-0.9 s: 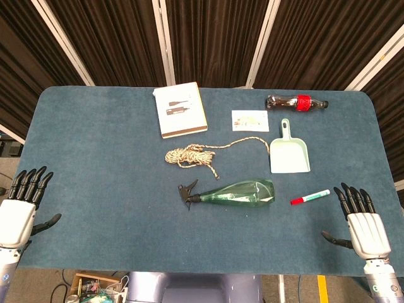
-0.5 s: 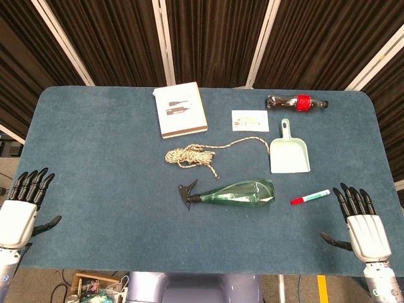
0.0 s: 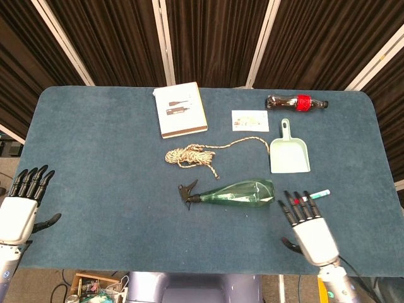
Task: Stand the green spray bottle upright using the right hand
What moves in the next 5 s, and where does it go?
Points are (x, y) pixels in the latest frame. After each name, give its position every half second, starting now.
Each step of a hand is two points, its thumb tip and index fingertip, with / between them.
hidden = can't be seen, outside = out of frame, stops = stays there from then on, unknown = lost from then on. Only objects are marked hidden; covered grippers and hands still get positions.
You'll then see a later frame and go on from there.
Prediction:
green spray bottle: (234, 193) (234, 193) (234, 193) (234, 193) (234, 193) (236, 192) (232, 184) (229, 160) (246, 162) (244, 185) (239, 197)
left robot hand: (60, 215)/(54, 171) (58, 210)/(51, 166) (56, 205)/(47, 161) (55, 203)/(46, 159) (51, 201)/(41, 157) (48, 201)/(37, 157) (47, 202)/(33, 157) (46, 204)/(32, 159) (48, 205)/(35, 159) (51, 206)/(40, 161) (54, 207)/(45, 162)
right robot hand: (283, 239)/(279, 201) (243, 235)/(234, 210) (226, 210)/(218, 189) (215, 205)/(208, 181) (210, 200)/(203, 174) (211, 198)/(205, 171) (212, 194)/(206, 165) (221, 179)/(224, 150) (246, 170)/(263, 130) (244, 193)/(258, 151) (238, 206)/(251, 167)

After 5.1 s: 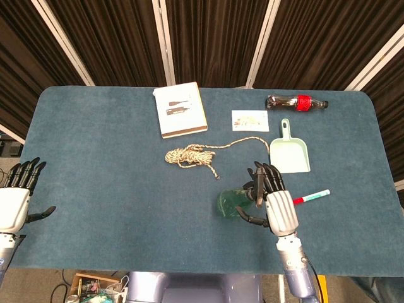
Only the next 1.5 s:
green spray bottle: (239, 199) (237, 200) (232, 203) (230, 203)
right robot hand: (237, 208)/(250, 169) (237, 210)/(247, 170) (234, 220)/(237, 175) (246, 217)/(251, 174)

